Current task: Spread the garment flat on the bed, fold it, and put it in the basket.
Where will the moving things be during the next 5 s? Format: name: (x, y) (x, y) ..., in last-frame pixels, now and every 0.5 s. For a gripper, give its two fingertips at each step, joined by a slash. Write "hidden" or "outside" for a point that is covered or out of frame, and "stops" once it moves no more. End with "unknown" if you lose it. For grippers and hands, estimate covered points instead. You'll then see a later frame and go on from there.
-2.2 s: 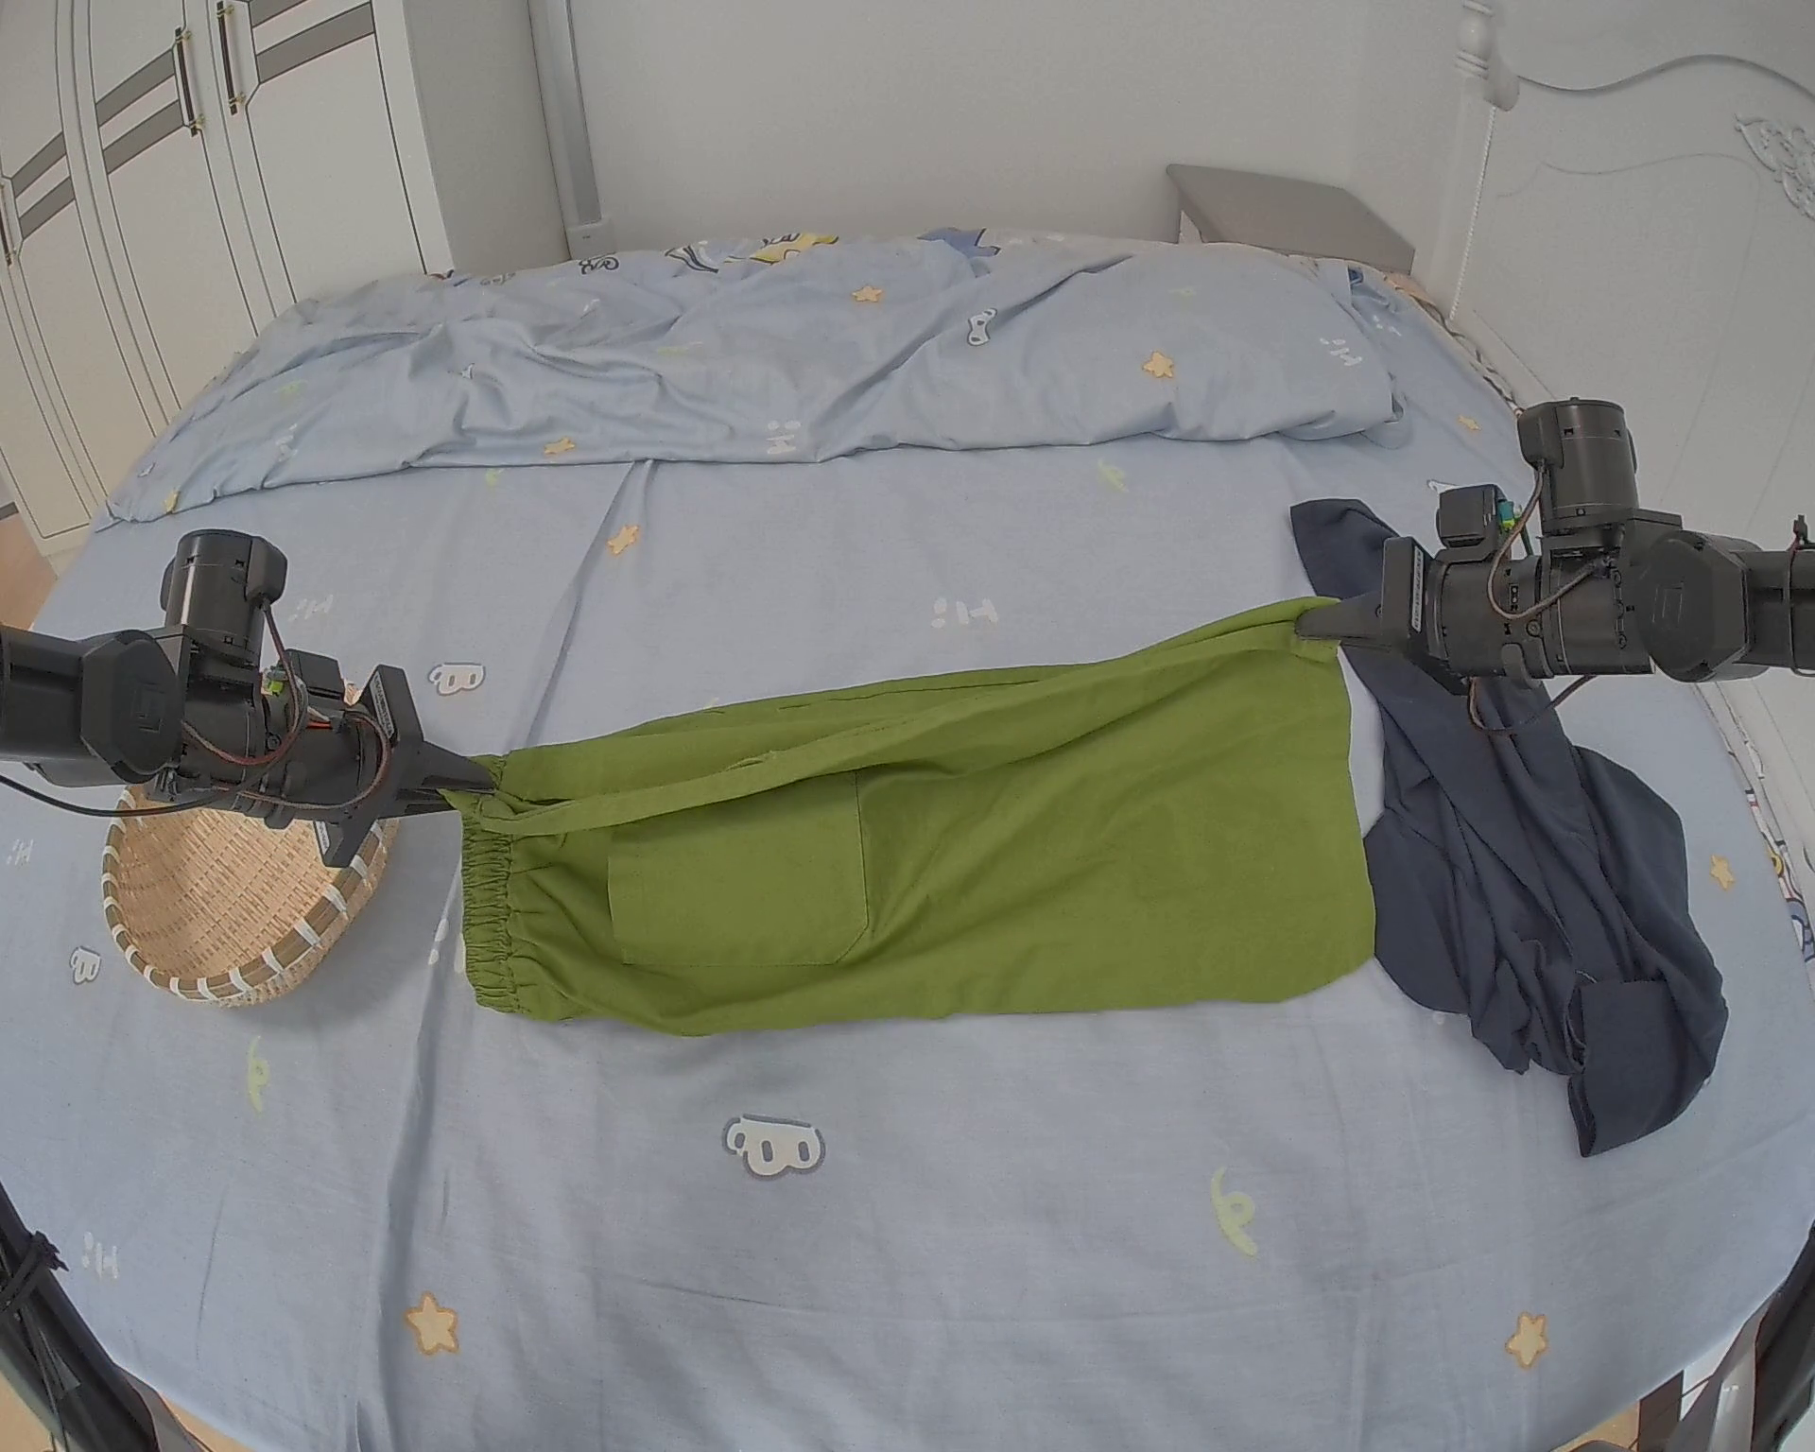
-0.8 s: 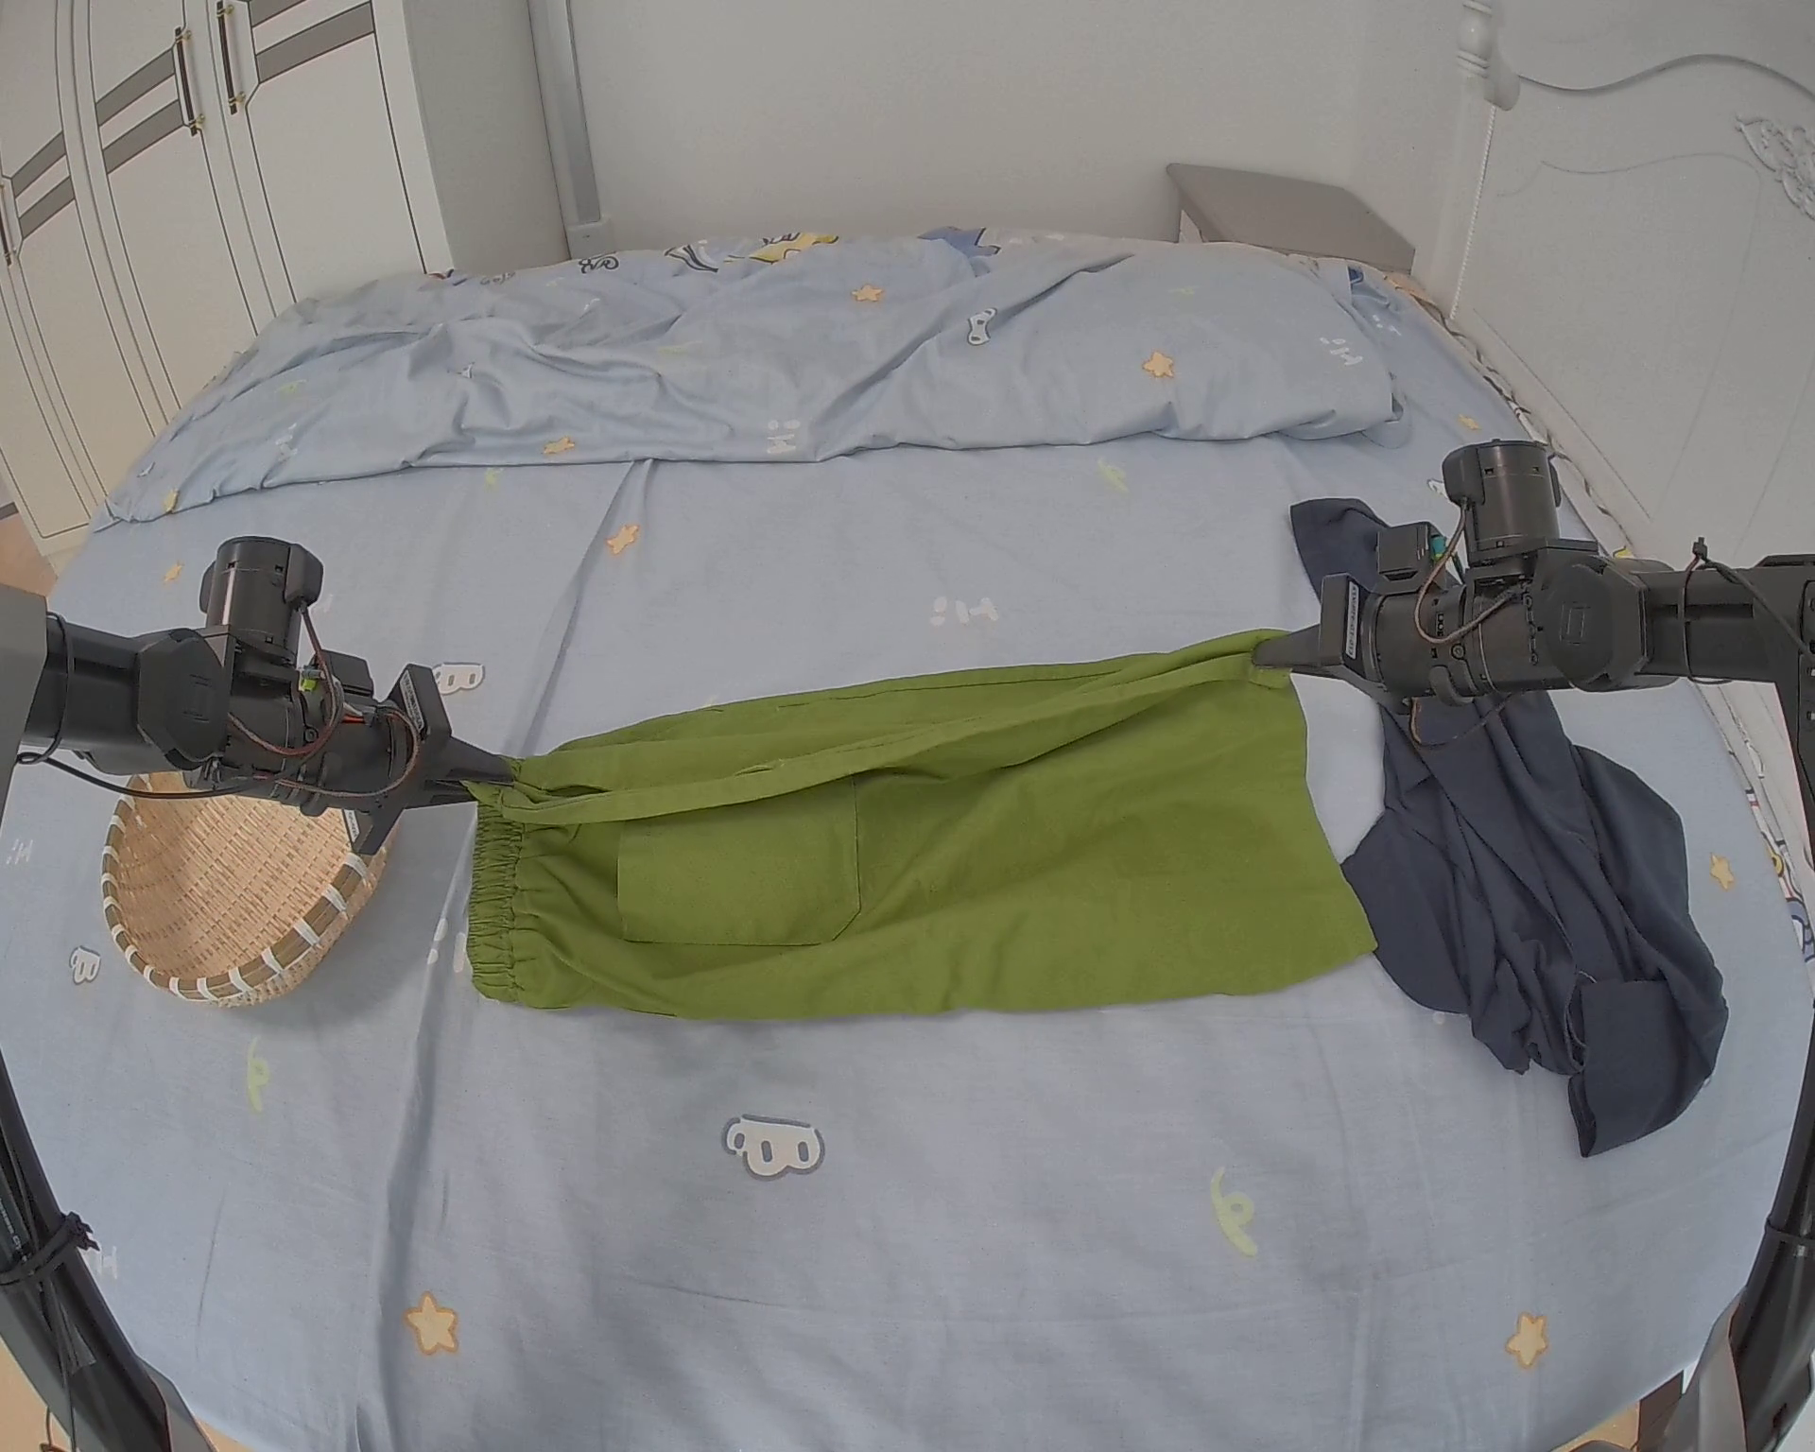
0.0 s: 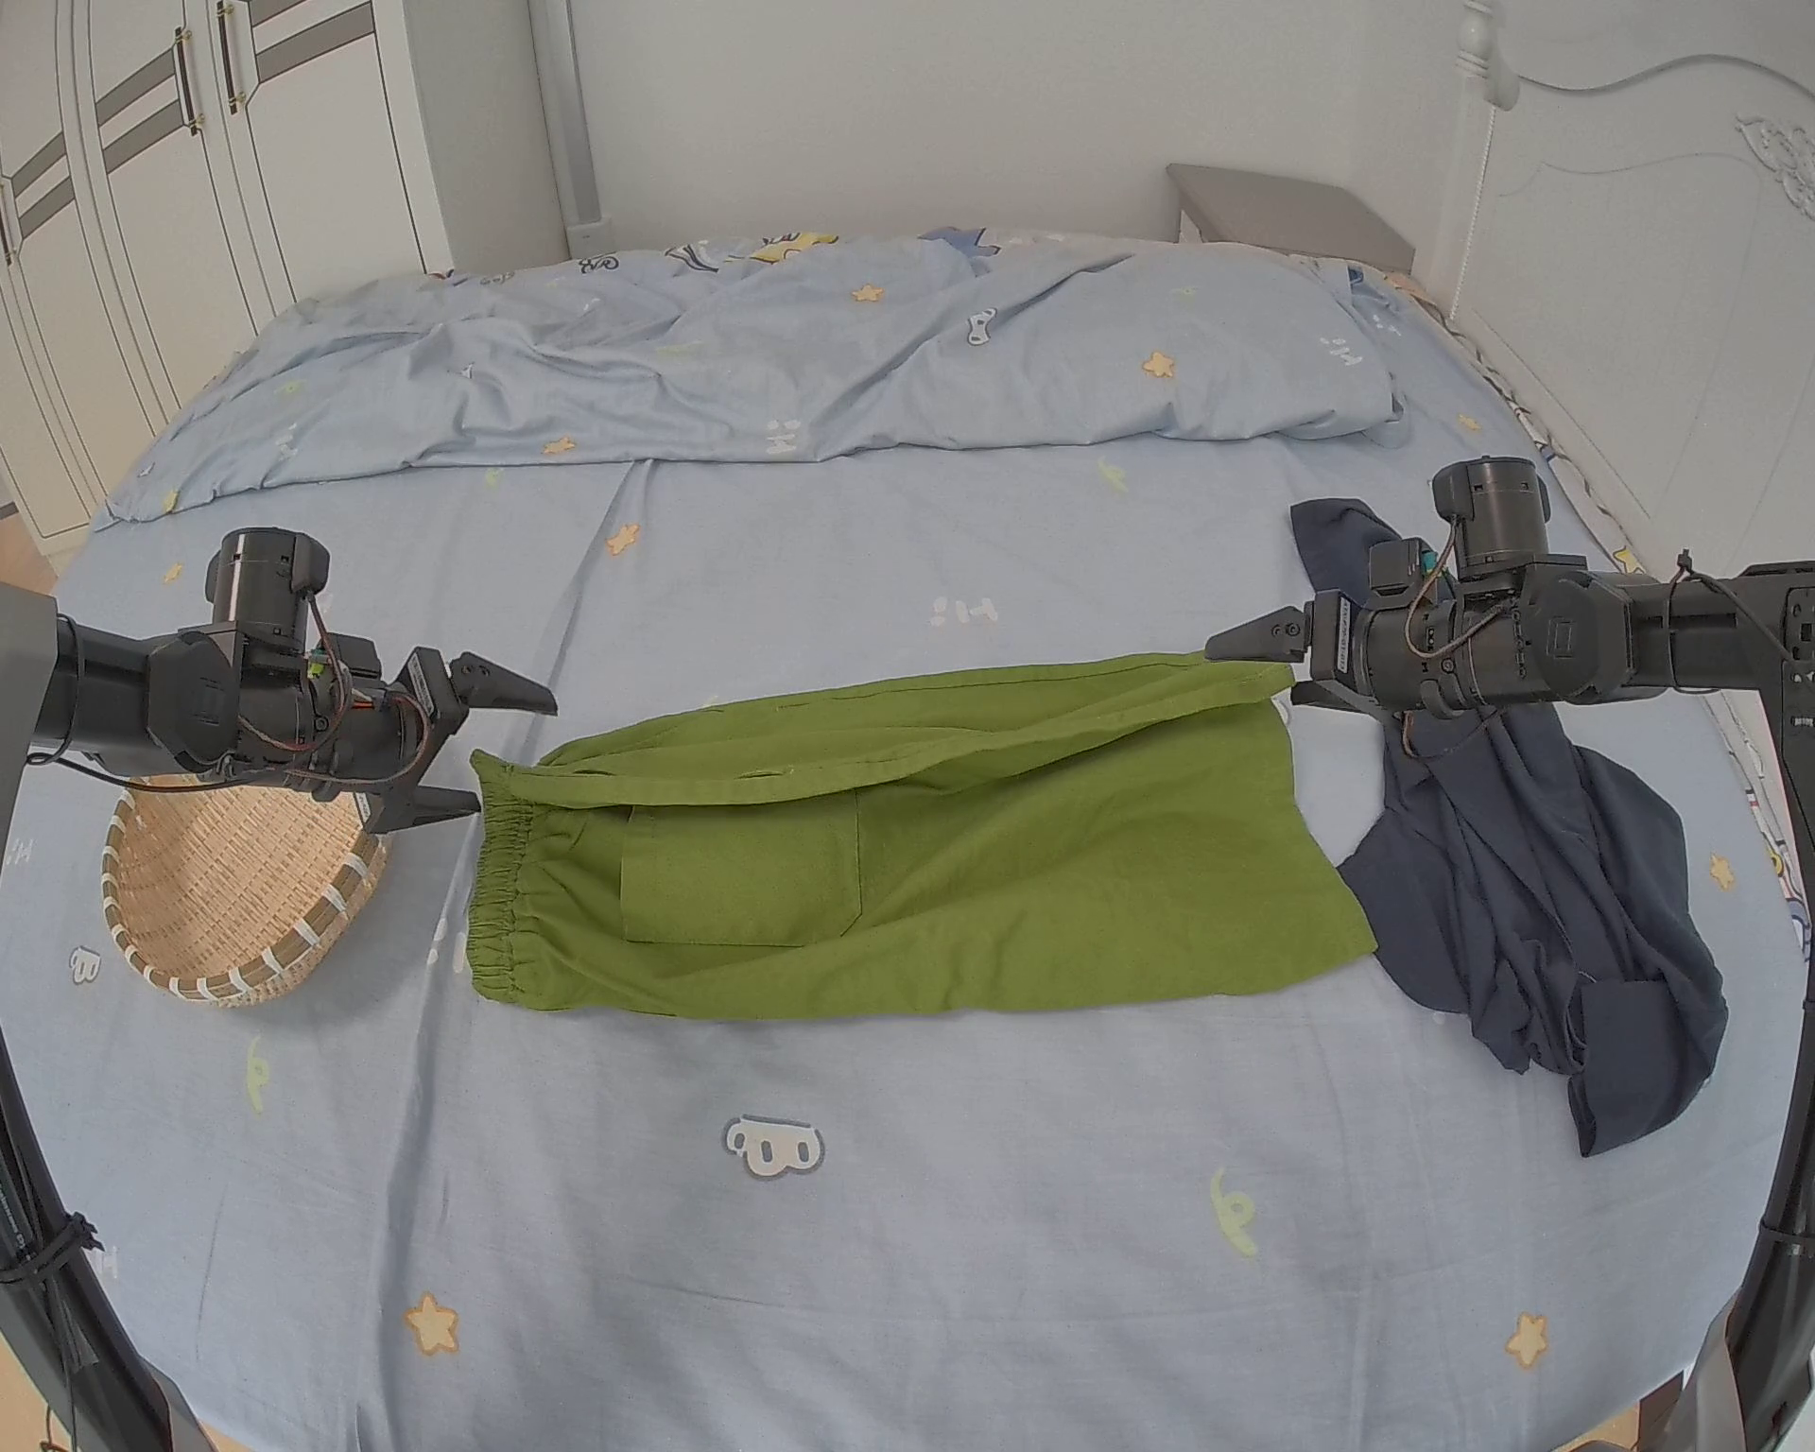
robot's left gripper: (471, 791)/(541, 696) (465, 740)/(523, 629) (538, 719)/(622, 606) (681, 844)/(792, 752) (710, 860)/(817, 776) (714, 743)/(806, 654) (675, 662)/(752, 562) (566, 741)/(639, 631) (407, 891)/(451, 824) (469, 900)/(534, 844) (482, 889)/(553, 838)
robot's right gripper: (1203, 655)/(1285, 695) (1224, 655)/(1305, 698) (1295, 662)/(1373, 709) (1324, 636)/(1401, 685) (1334, 628)/(1409, 677) stops

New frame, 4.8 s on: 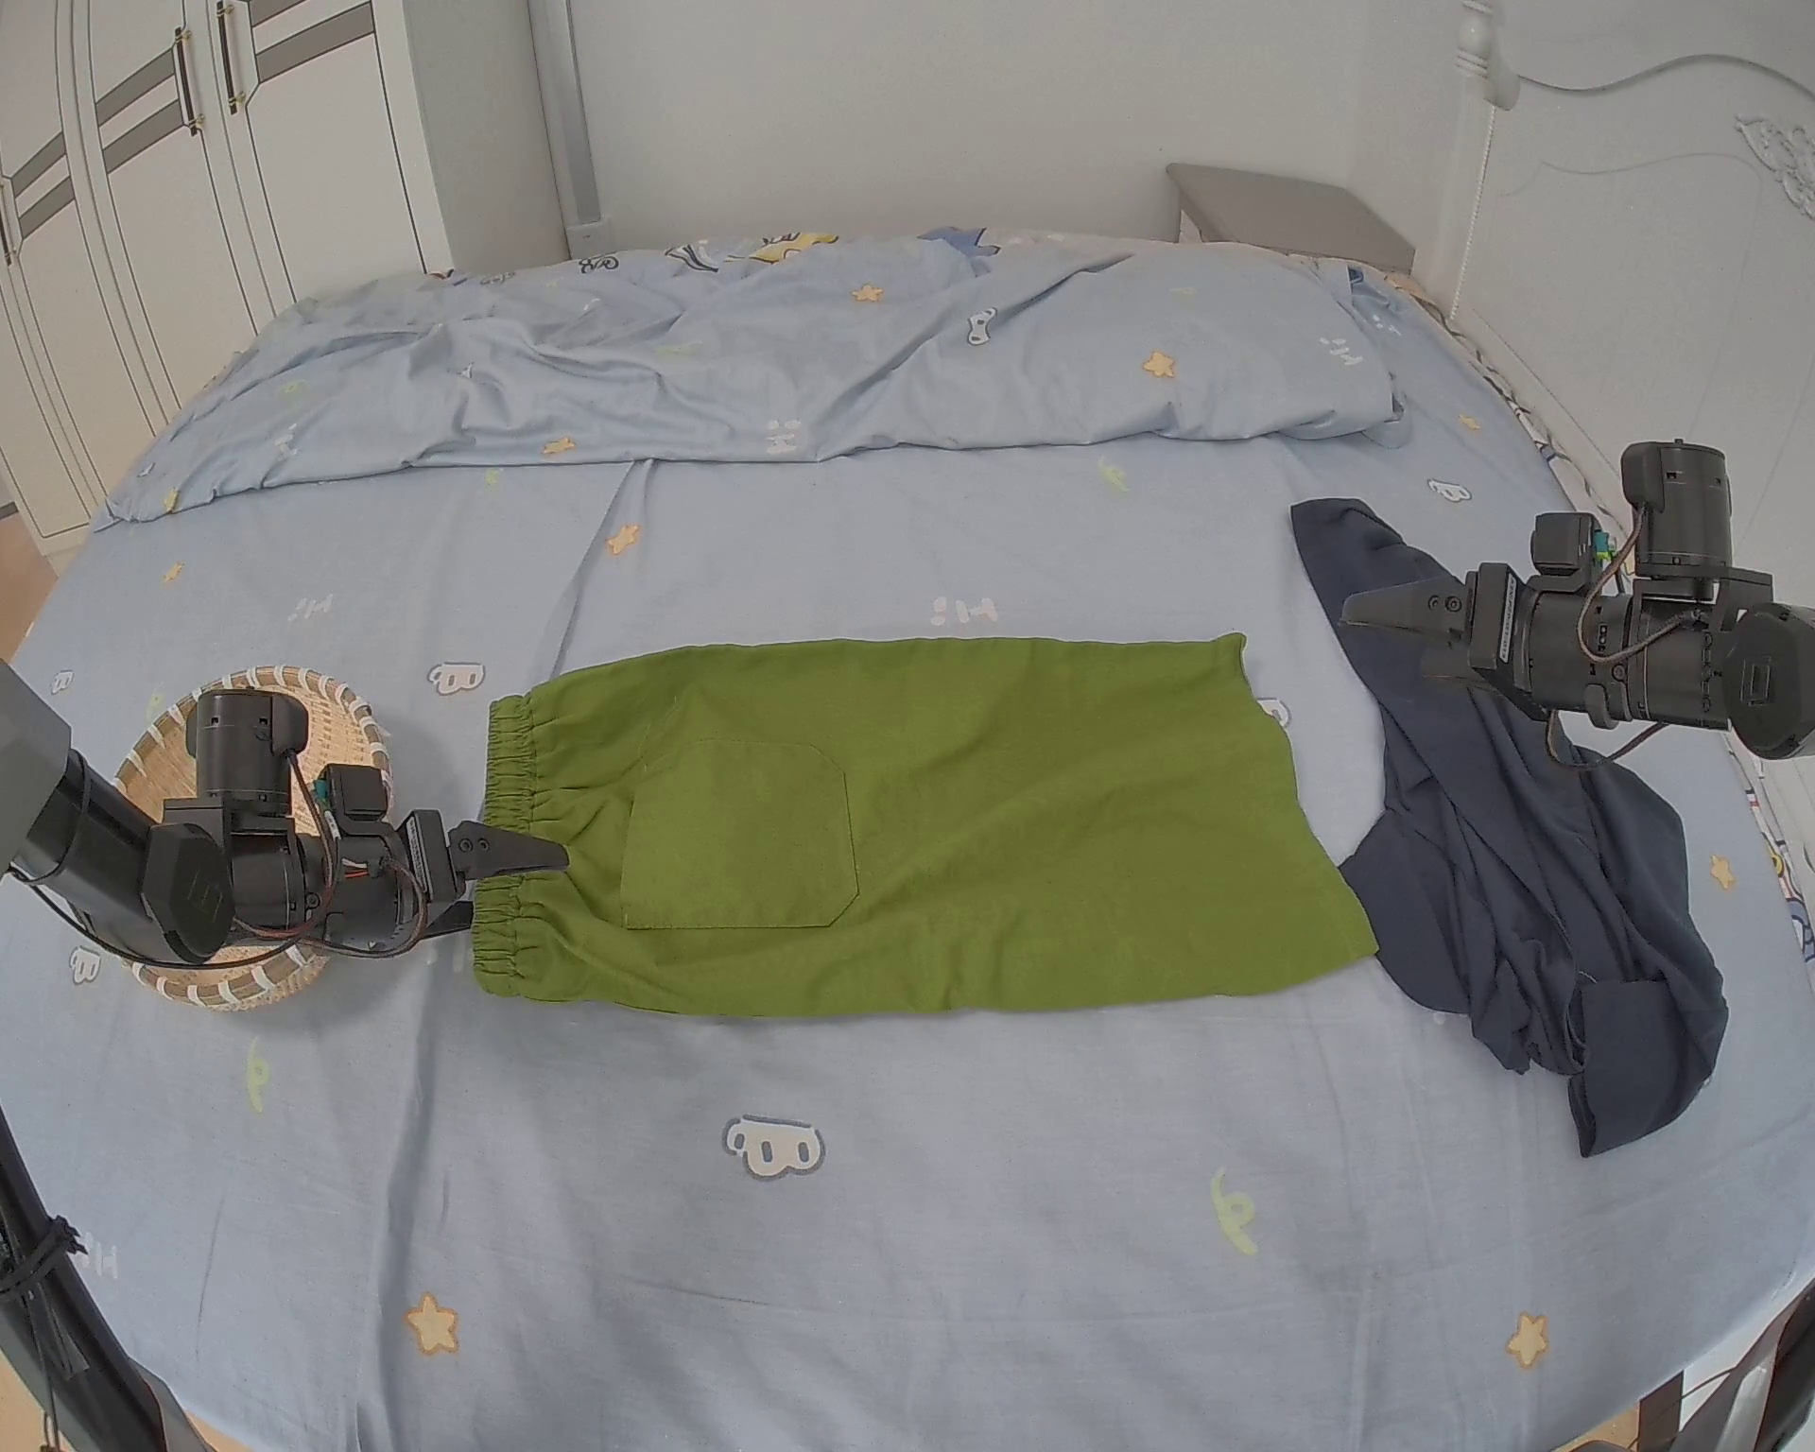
green shorts: (902, 825) (902, 825) (902, 825) (883, 831) (865, 837) stops
robot's left gripper: (485, 900)/(553, 848) (508, 883)/(580, 837) (528, 882)/(597, 841) (568, 866)/(579, 859) (508, 858)/(519, 849) stops
robot's right gripper: (1340, 616)/(1416, 664) (1328, 624)/(1404, 671) (1325, 624)/(1402, 671) (1326, 624)/(1402, 671) (1317, 635)/(1395, 681) (1250, 762)/(1334, 794) (1223, 864)/(1309, 878) (1199, 872)/(1275, 891) (1171, 901)/(1241, 919) (1248, 882)/(1254, 885) (1261, 868)/(1266, 870)

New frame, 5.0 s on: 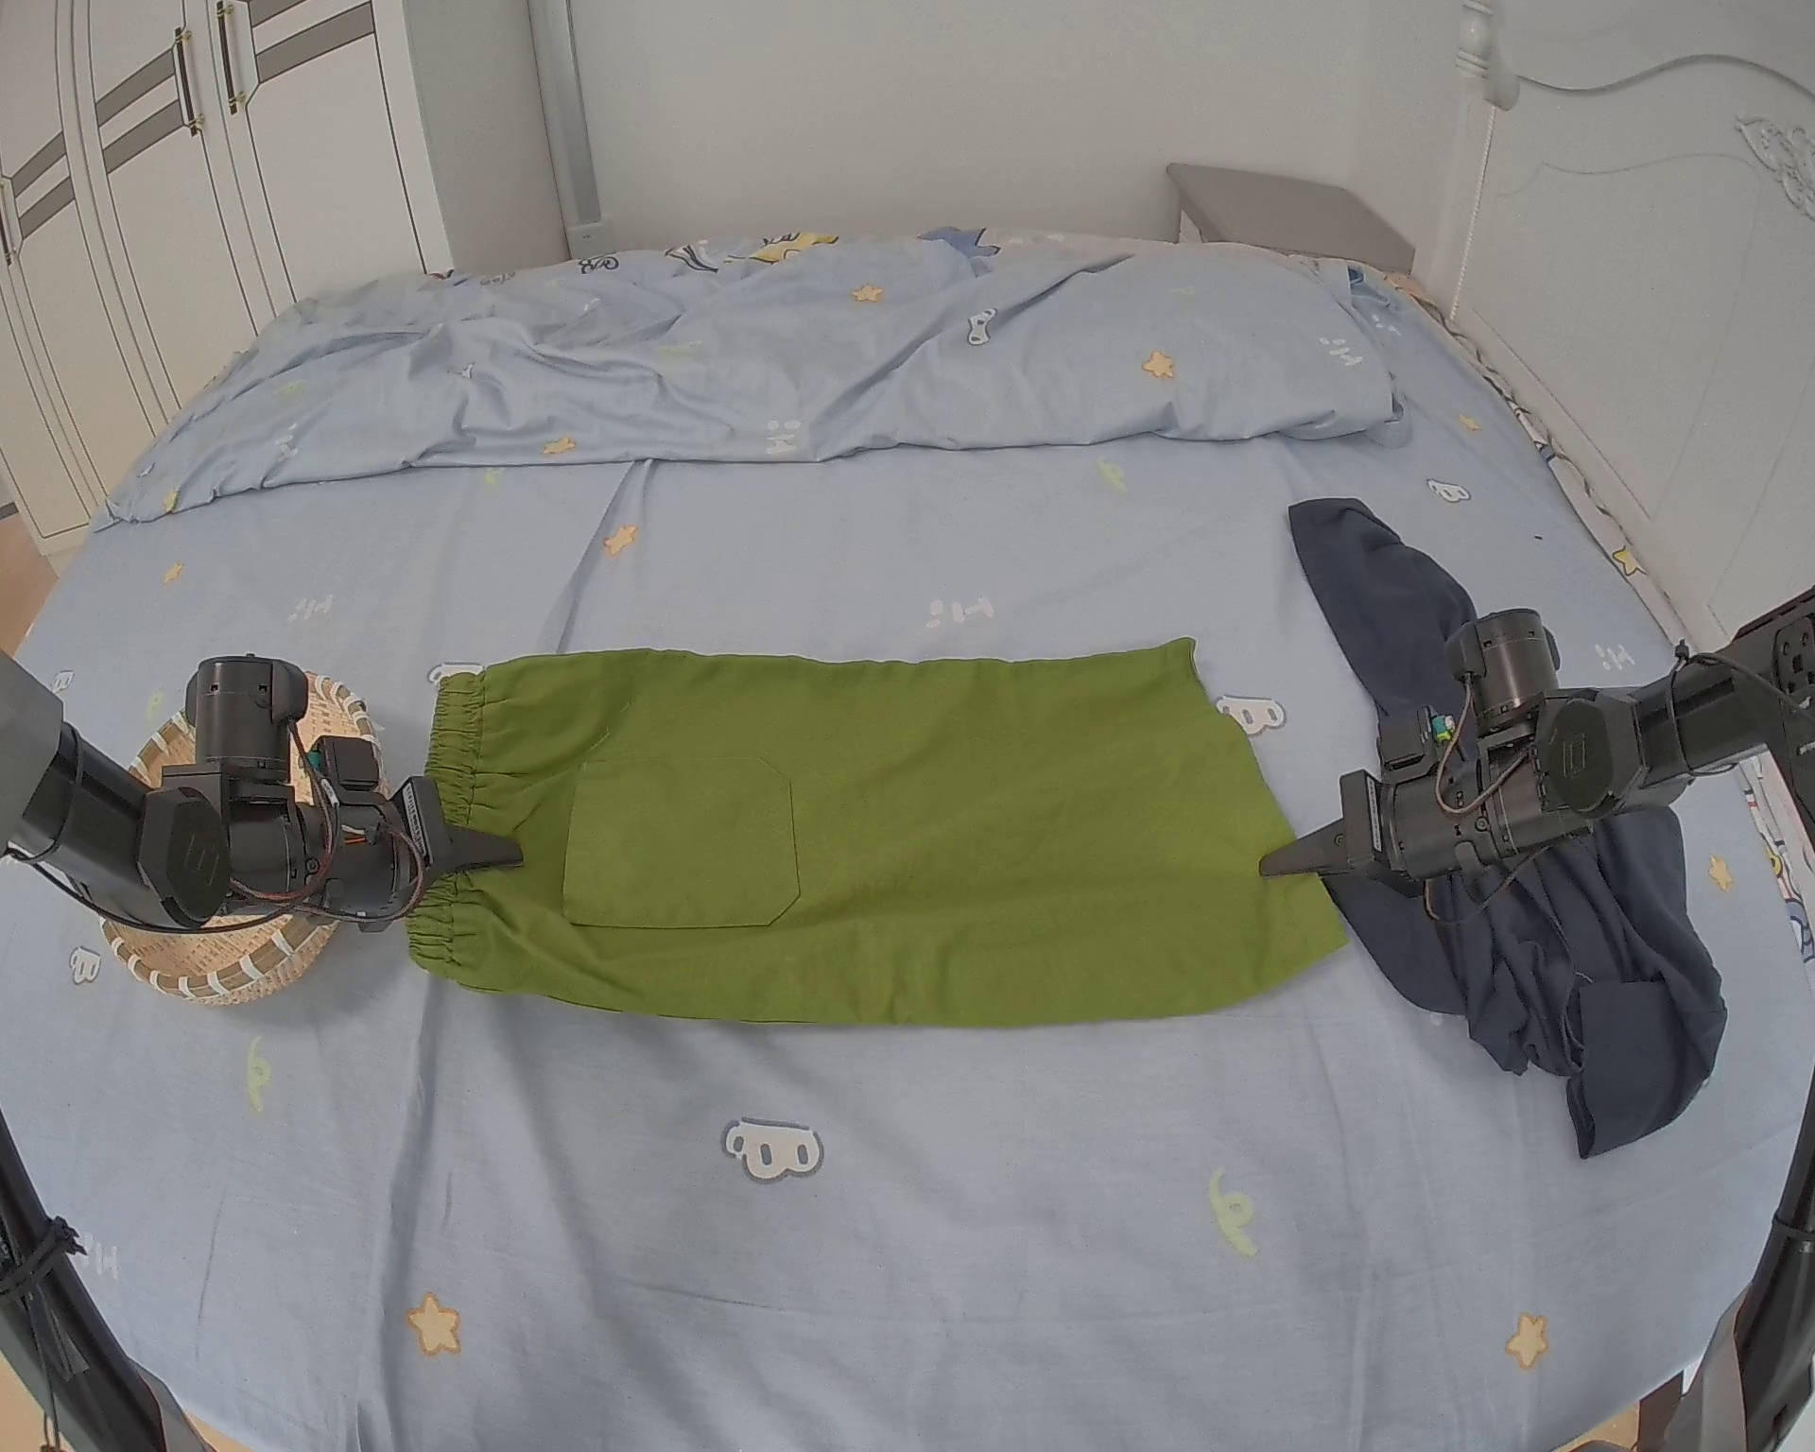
green shorts: (854, 837) (889, 904) (908, 1020) (891, 1139) (848, 1192) (771, 1173) (709, 1158) (711, 1152) (778, 1159) (853, 1176) (891, 1193)
robot's left gripper: (495, 853)/(506, 844) (493, 872)/(505, 862) (458, 1024)/(472, 1017) (447, 1176)/(461, 1174) (425, 1165)/(439, 1163) (332, 1114)/(348, 1112) (240, 1028)/(257, 1029) (290, 1012)/(311, 1015) (521, 1049)/(551, 1054) (766, 1076)/(801, 1078) (930, 1137)/(967, 1138)
robot's right gripper: (1261, 868)/(1266, 870) (1300, 845)/(1306, 848) (1365, 994)/(1370, 996) (1347, 1216)/(1352, 1214) (1311, 1267)/(1364, 1250) (1335, 1095)/(1399, 1098) (1382, 975)/(1440, 988) stops

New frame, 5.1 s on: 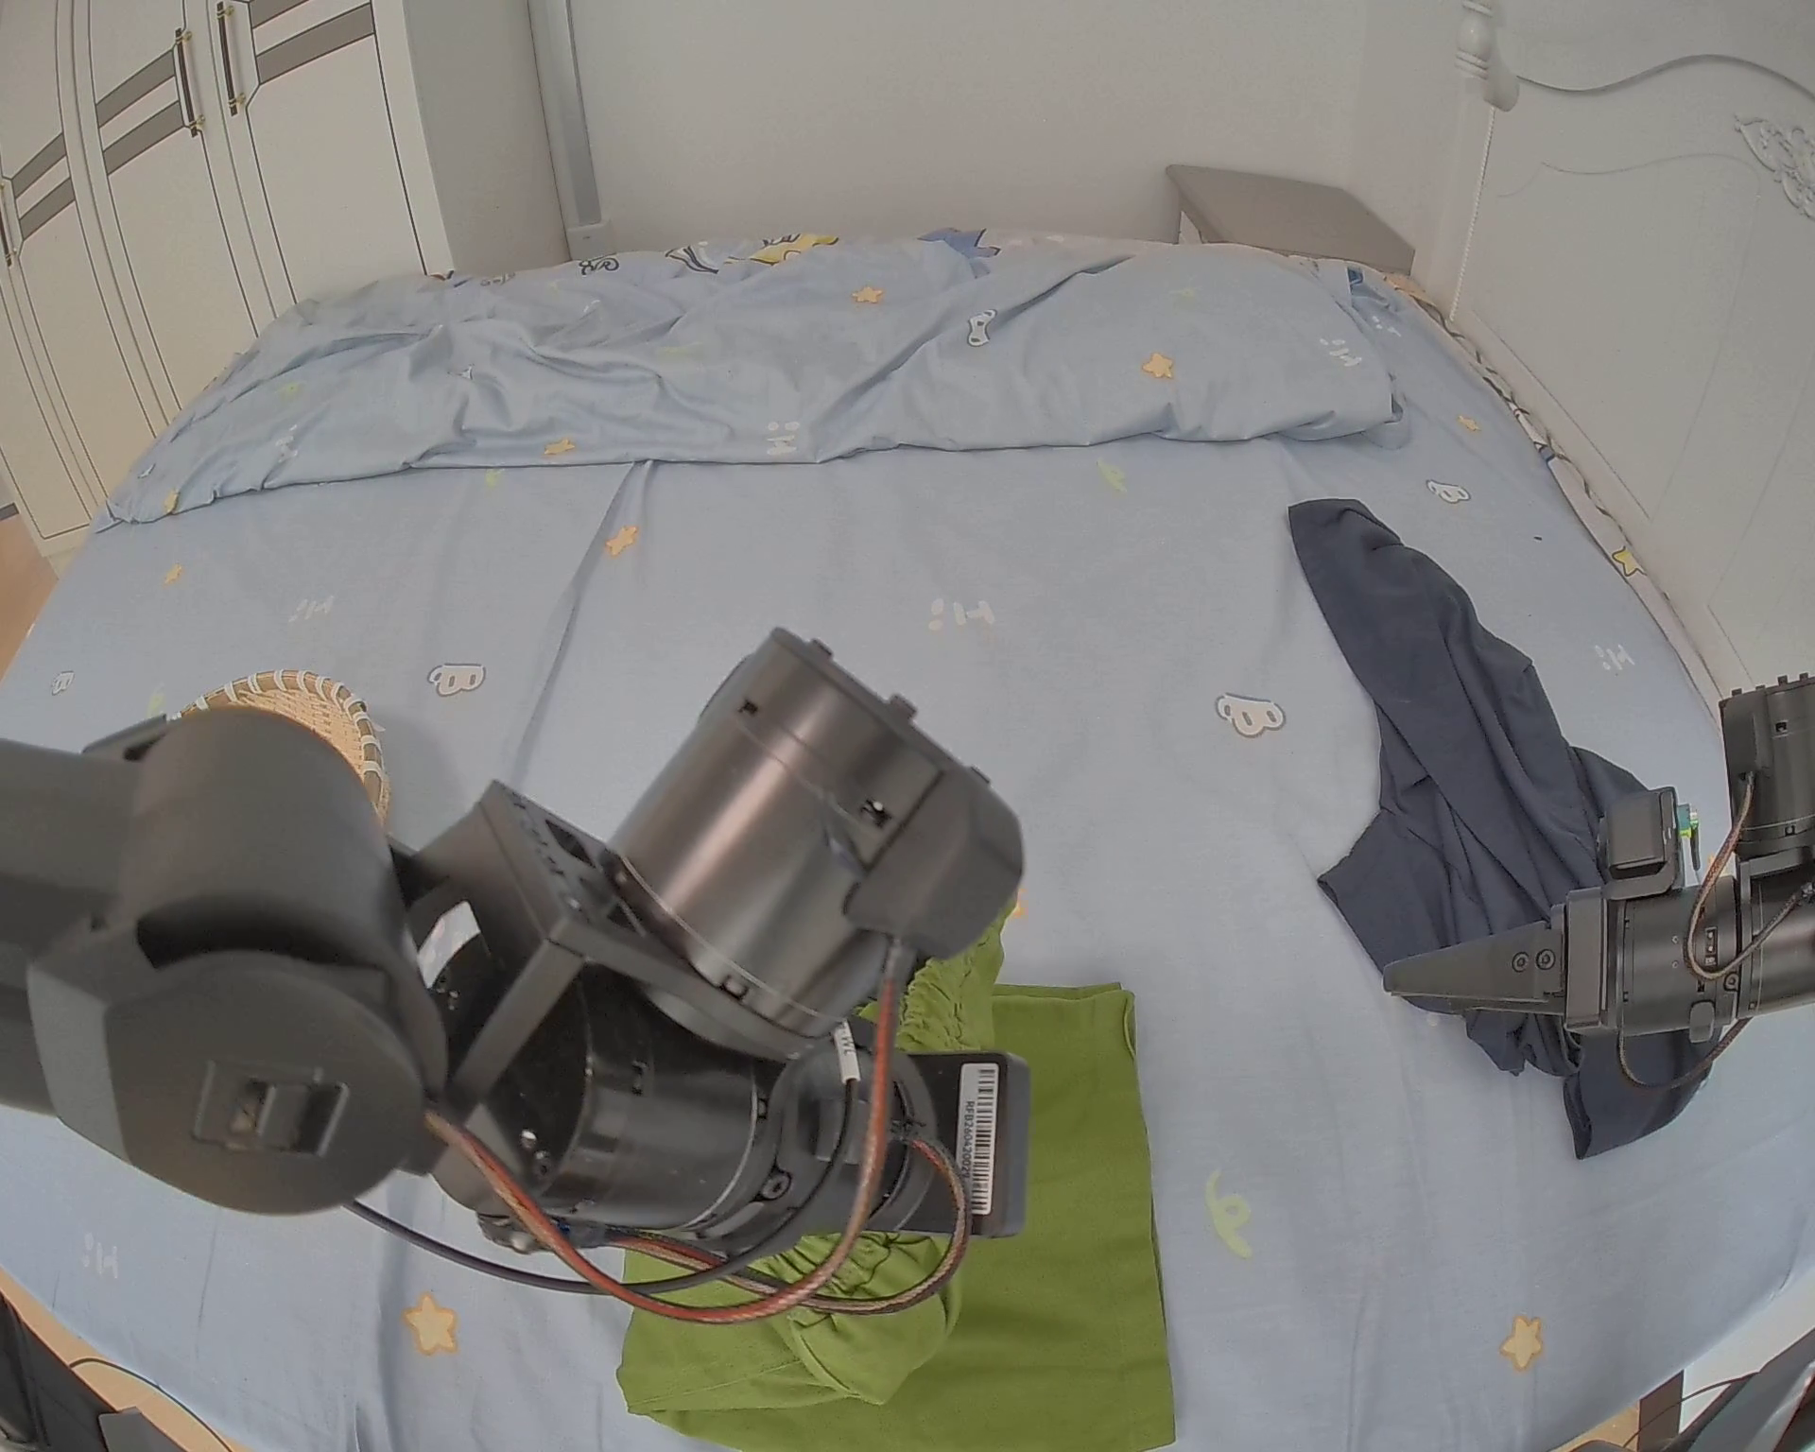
green shorts: (896, 1197) (896, 1194) (893, 1194) (893, 1194) (893, 1194) (894, 1194) (893, 1189) (867, 1163) (846, 1138) (822, 1114) (817, 1113)
robot's left gripper: (946, 1142)/(983, 1143) (991, 1111)/(1221, 1070) (768, 1114)/(910, 1035) (613, 1160)/(696, 1117) (658, 1190)/(741, 1158) (745, 1220)/(833, 1211) (770, 1212)/(782, 1209) (754, 1144)/(765, 1136) (742, 1117)/(754, 1111) (714, 1075)/(726, 1070) (708, 1082)/(720, 1077)

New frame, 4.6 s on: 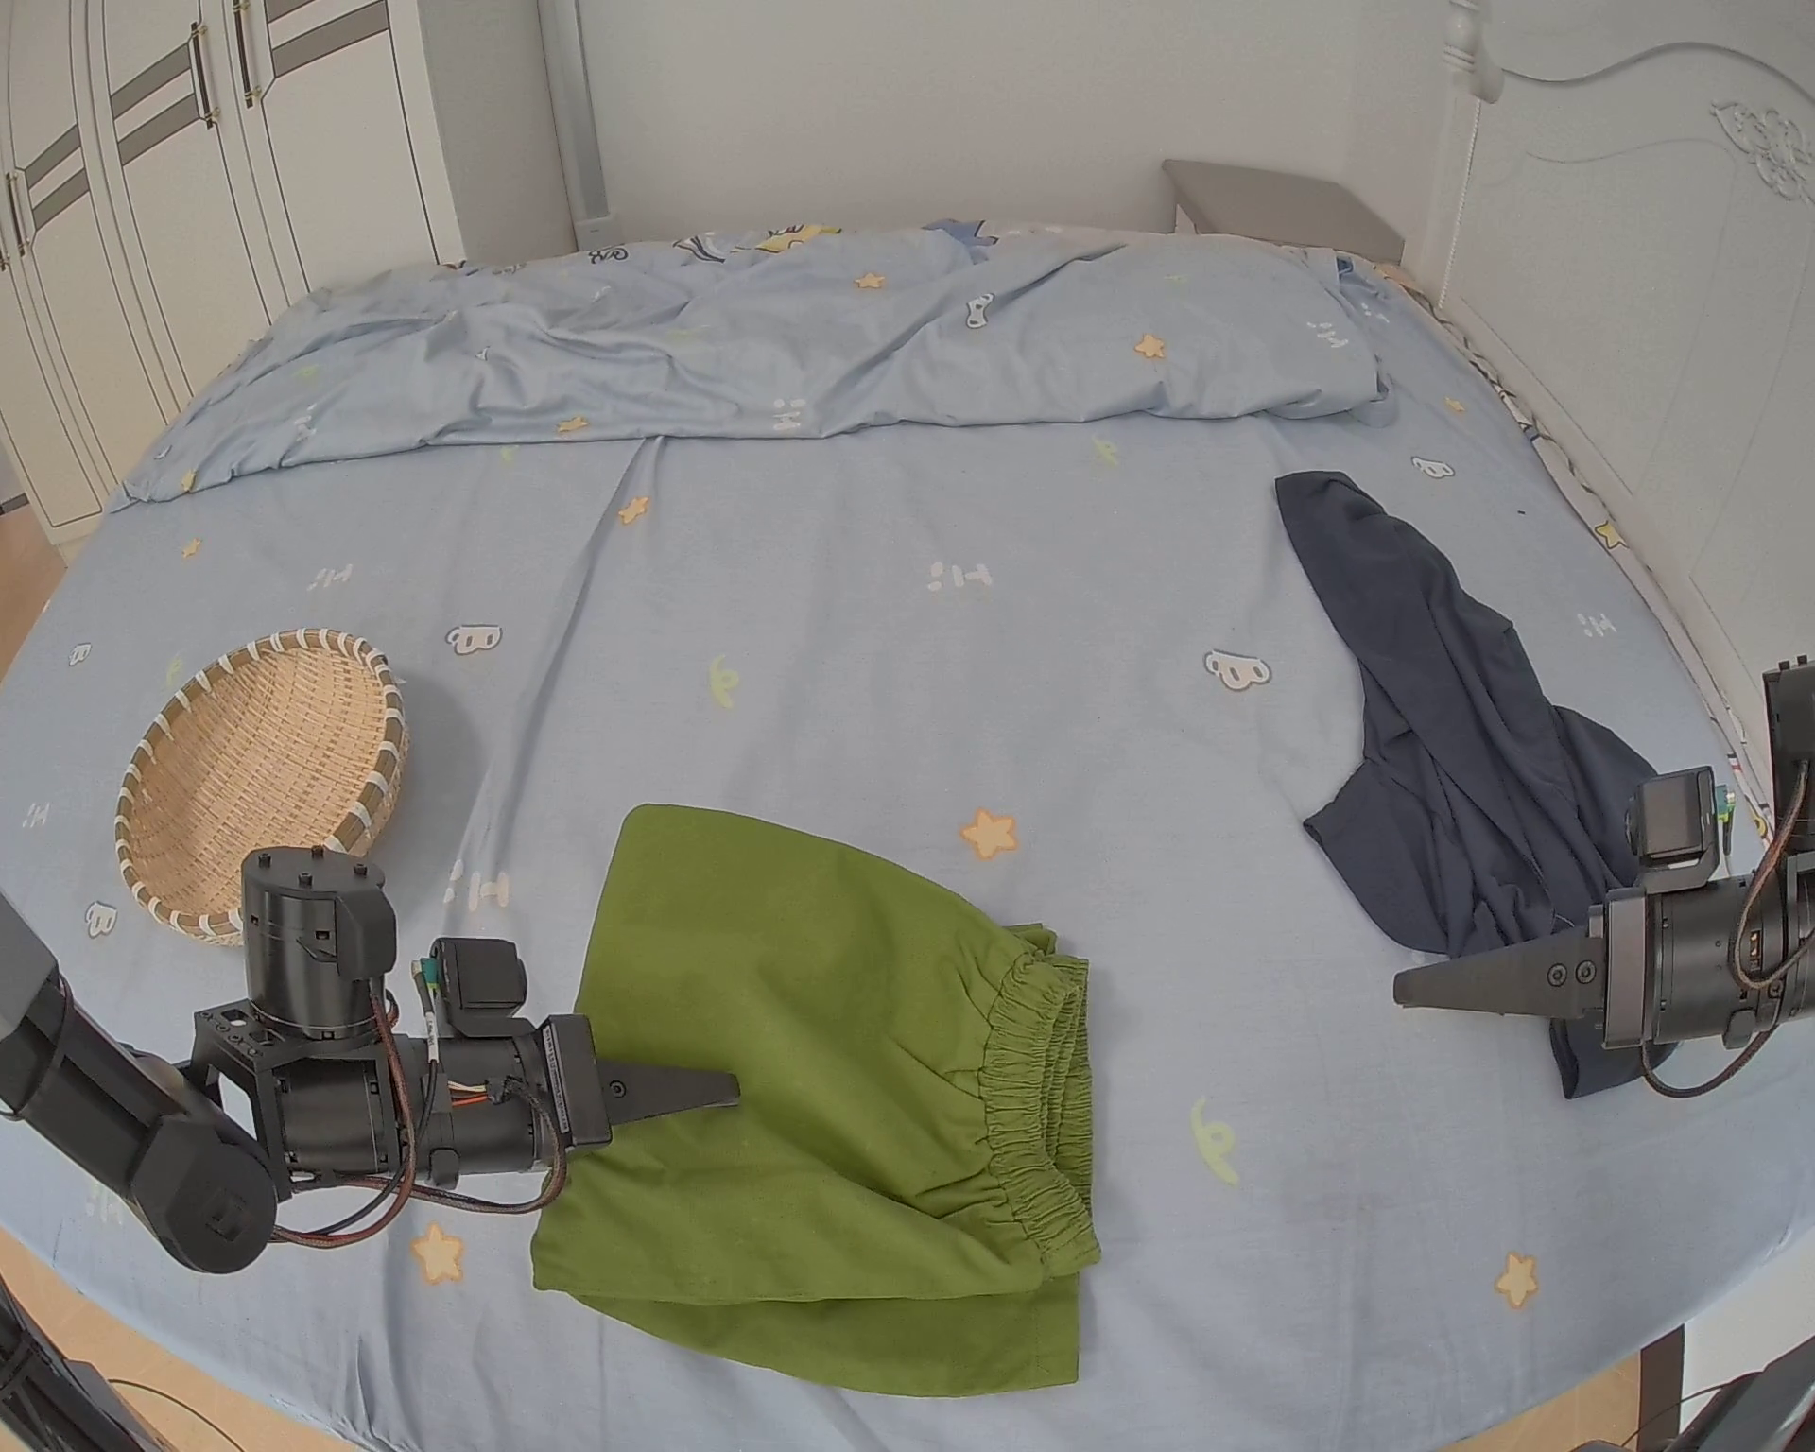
green shorts: (817, 1109) (817, 1114) (819, 1121) (811, 1128) (766, 1073) (662, 863) (595, 810) (528, 758) (492, 773) (484, 826) (482, 829)
robot's left gripper: (711, 1077)/(723, 1071) (709, 1081)/(721, 1076) (710, 1087)/(723, 1083) (714, 1098)/(727, 1096) (703, 1071)/(718, 1079) (613, 787)/(631, 797) (514, 582)/(534, 588) (417, 474)/(435, 473) (375, 629)/(392, 627) (366, 784)/(381, 781) (381, 814)/(428, 803)
robot's right gripper: (1392, 992)/(1444, 986) (1392, 991)/(1445, 985) (1393, 990)/(1445, 984) (1401, 977)/(1452, 974) (1409, 971)/(1458, 967) (1410, 972)/(1460, 966) (1412, 967)/(1461, 962) (1414, 962)/(1463, 958) (1428, 955)/(1473, 950) stops

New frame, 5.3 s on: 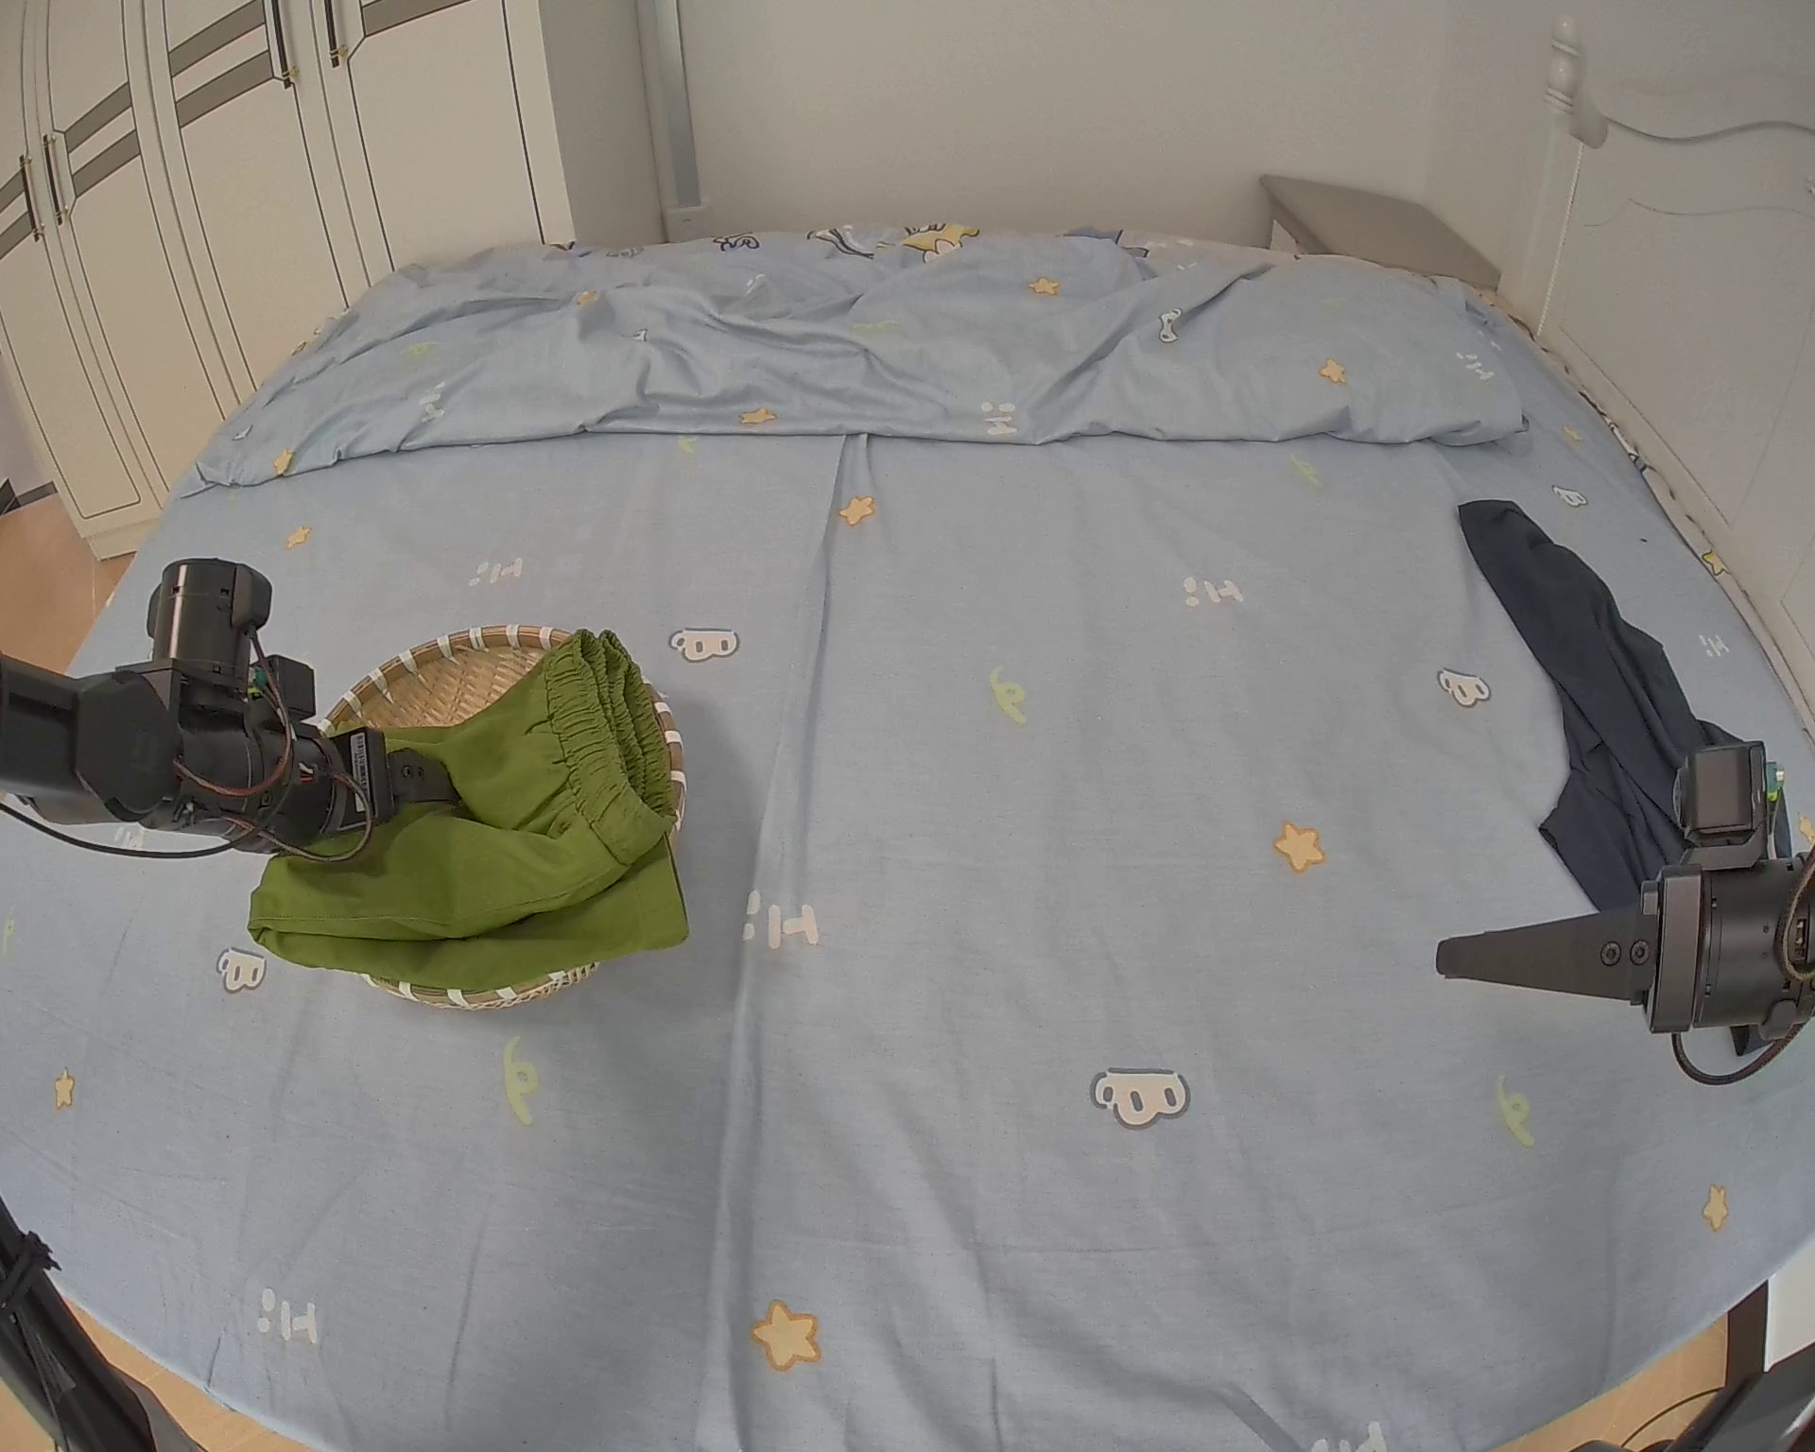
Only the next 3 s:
robot's left gripper: (342, 810)/(448, 783) (195, 704)/(313, 674) (32, 701)/(143, 657) outside/(54, 1157) (72, 1216)/(198, 1287) stops
robot's right gripper: (1435, 961)/(1477, 952) (1445, 958)/(1483, 947) (1619, 1082)/(1621, 1001) (1672, 1370)/(1696, 1226) (1662, 1313)/(1732, 1218) (1688, 1246)/(1776, 1177) (1710, 1213)/(1807, 1148)

